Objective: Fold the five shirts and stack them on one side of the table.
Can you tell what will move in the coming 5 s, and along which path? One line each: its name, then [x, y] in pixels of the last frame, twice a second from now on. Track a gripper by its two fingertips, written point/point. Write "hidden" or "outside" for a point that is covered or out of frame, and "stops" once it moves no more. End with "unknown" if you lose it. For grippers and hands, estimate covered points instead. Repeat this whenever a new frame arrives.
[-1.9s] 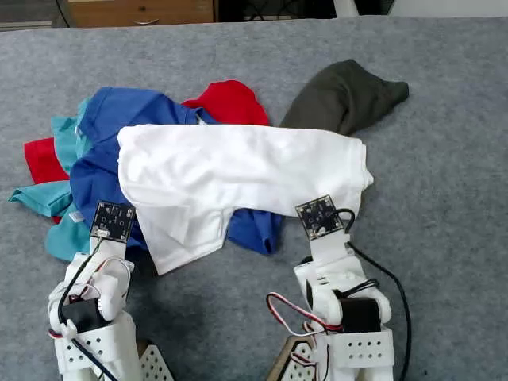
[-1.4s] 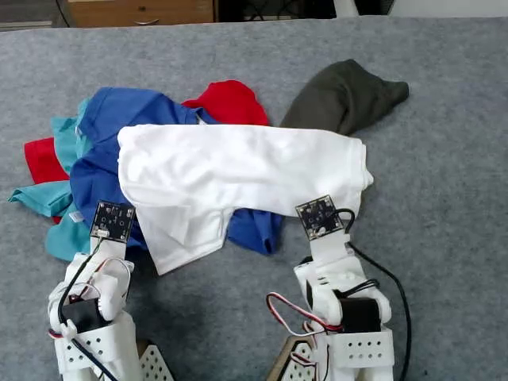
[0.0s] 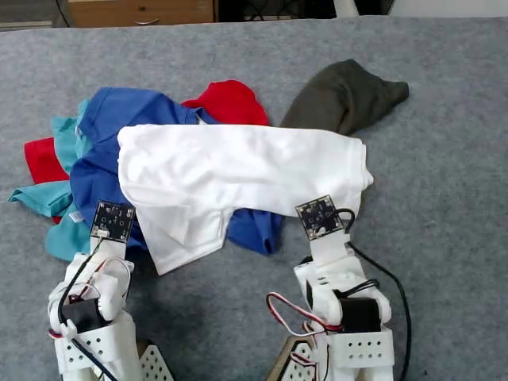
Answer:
right gripper: [314, 254]/[306, 257] [314, 254]/[306, 257] [314, 254]/[306, 257] [314, 254]/[306, 257] [314, 254]/[306, 257] [311, 254]/[303, 257] [300, 246]/[292, 250] [290, 248]/[283, 252] [289, 251]/[282, 257] [293, 247]/[287, 253] [282, 226]/[273, 233]

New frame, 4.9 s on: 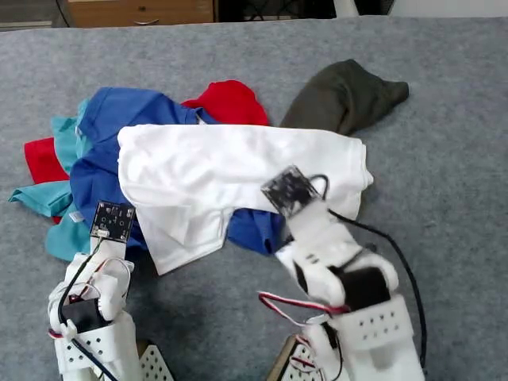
white shirt: [230, 179] [230, 179] [230, 179] [230, 177] [227, 169] [274, 160] [294, 186] [318, 192] [341, 194] [338, 194] [332, 194]
blue shirt: [163, 175] [163, 175] [163, 175] [163, 175] [165, 175] [173, 179] [177, 180] stops
right gripper: [292, 232]/[284, 237] [241, 205]/[226, 217] [219, 180]/[204, 192] [220, 163]/[211, 169] [231, 147]/[223, 152] [305, 141]/[296, 143] [326, 198]/[318, 199] [357, 211]/[349, 210] [386, 216]/[379, 212] [382, 215]/[375, 211] [374, 214]/[366, 211]

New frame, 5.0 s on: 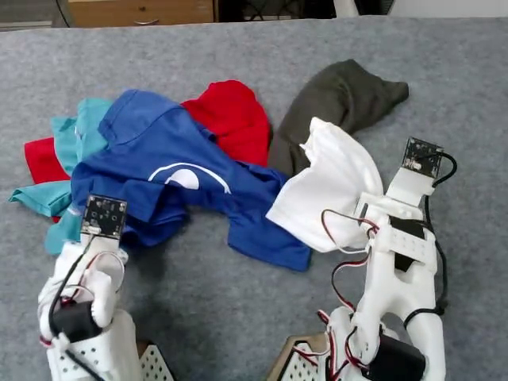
blue shirt: [179, 181] [177, 183] [176, 183] [138, 183] [112, 184] [103, 189] [95, 193] [91, 194] [86, 203] [83, 209] [83, 210]
red shirt: [198, 137] [198, 137] [198, 137] [201, 137] [202, 137] [202, 137] [202, 137] [199, 134] [96, 132] [38, 153] [41, 169]
turquoise shirt: [76, 179] [76, 179] [76, 179] [61, 177] [51, 177] [49, 180] [47, 183] [46, 184] [35, 186] stops
dark olive shirt: [311, 137] [311, 137] [311, 137] [311, 137] [311, 137] [311, 137] [311, 137] [308, 136] [212, 142] [159, 152] [165, 156]
left gripper: [112, 245]/[120, 247] [94, 216]/[131, 217] [141, 183]/[193, 189] [78, 182]/[102, 182] [64, 179]/[72, 178] [125, 175]/[133, 175] [187, 170]/[195, 172] [201, 160]/[209, 164] [75, 167]/[79, 165] [15, 196]/[28, 188] [49, 219]/[78, 208]
right gripper: [374, 214]/[366, 211] [374, 214]/[366, 211] [374, 214]/[366, 211] [374, 213]/[366, 211] [373, 212]/[365, 210] [371, 212]/[364, 210] [370, 211]/[362, 209] [369, 211]/[361, 209] [369, 211]/[361, 209] [369, 211]/[361, 209] [360, 211]/[352, 209]

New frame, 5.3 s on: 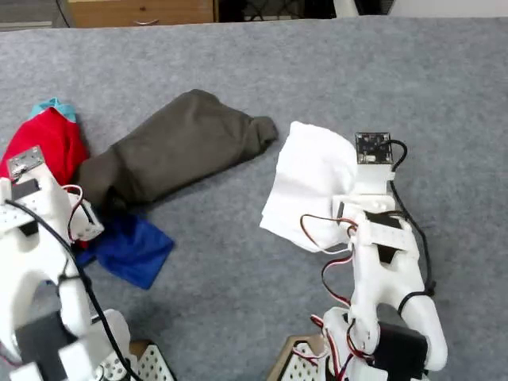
white shirt: [317, 190] [317, 190] [317, 190] [317, 190] [317, 190] [310, 188] [291, 184] [266, 198] [267, 201] [273, 205] [278, 208]
blue shirt: [83, 210] hidden hidden hidden [36, 256] [32, 254] hidden hidden hidden hidden hidden
red shirt: [41, 168] [28, 165] [20, 163] [31, 164] [37, 164] [26, 164] [2, 171] [3, 171] [5, 174] [8, 172] [11, 171]
turquoise shirt: [36, 183] [31, 180] [30, 177] [38, 168] [42, 161] [31, 155] [8, 147] [14, 152] [17, 154] [23, 153] [28, 153]
dark olive shirt: [167, 155] [131, 173] [104, 187] [119, 185] [125, 184] [98, 195] [36, 225] [38, 227] [38, 227] [42, 227] [46, 227]
left gripper: [68, 222]/[102, 210] outside outside outside [50, 198]/[75, 184] [52, 192]/[61, 185] outside outside outside outside outside
right gripper: [352, 210]/[344, 210] [352, 210]/[344, 210] [352, 210]/[344, 210] [352, 210]/[344, 210] [352, 210]/[344, 210] [331, 204]/[323, 205] [280, 189]/[272, 193] [268, 176]/[251, 187] [344, 190]/[326, 196] [378, 209]/[361, 214] [412, 228]/[396, 233]

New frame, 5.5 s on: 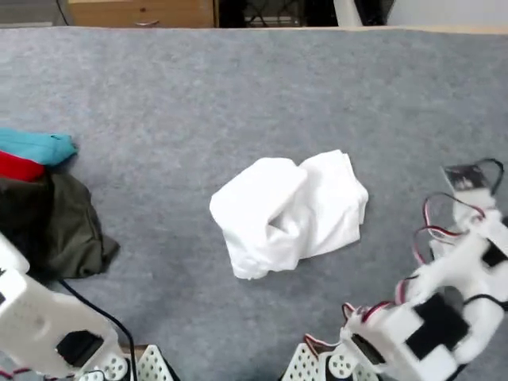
white shirt: [284, 212] [284, 213] [283, 215] [279, 215] [270, 204] [241, 190] [264, 205] [289, 214] [294, 216] stops
blue shirt: hidden hidden [3, 274] hidden hidden [8, 298] stops
left gripper: outside outside [0, 229]/[25, 210] outside outside [12, 198]/[73, 181] [71, 200]/[136, 199] [65, 178]/[130, 171] [60, 176]/[123, 165] [50, 187]/[113, 179] [52, 193]/[114, 187]
right gripper: [447, 246]/[431, 251] [368, 201]/[348, 206] [269, 205]/[253, 217] [263, 197]/[256, 202] [245, 184]/[238, 189] [221, 157]/[213, 164] [307, 182]/[299, 187] [355, 203]/[349, 208] [283, 181]/[272, 195] [231, 182]/[223, 201] [228, 187]/[224, 196]

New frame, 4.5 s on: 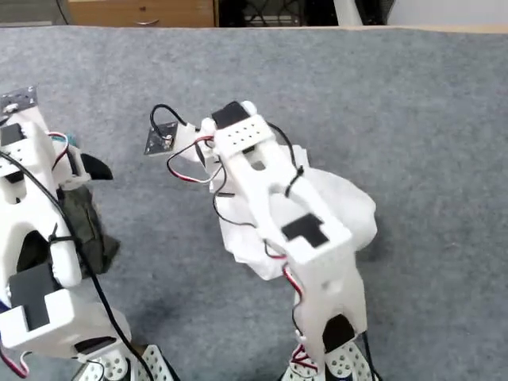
white shirt: [294, 216] [294, 216] [294, 213] [286, 207] [284, 206] [284, 206] [284, 206] [284, 206] [284, 206] [284, 204] [268, 187]
right gripper: [231, 182]/[223, 201] [228, 187]/[224, 196] [233, 172]/[229, 181] [224, 151]/[218, 165] [226, 158]/[220, 177] [230, 170]/[225, 190] [228, 163]/[223, 183] [229, 166]/[224, 183] [229, 172]/[225, 182] [231, 168]/[228, 177] [224, 125]/[219, 133]

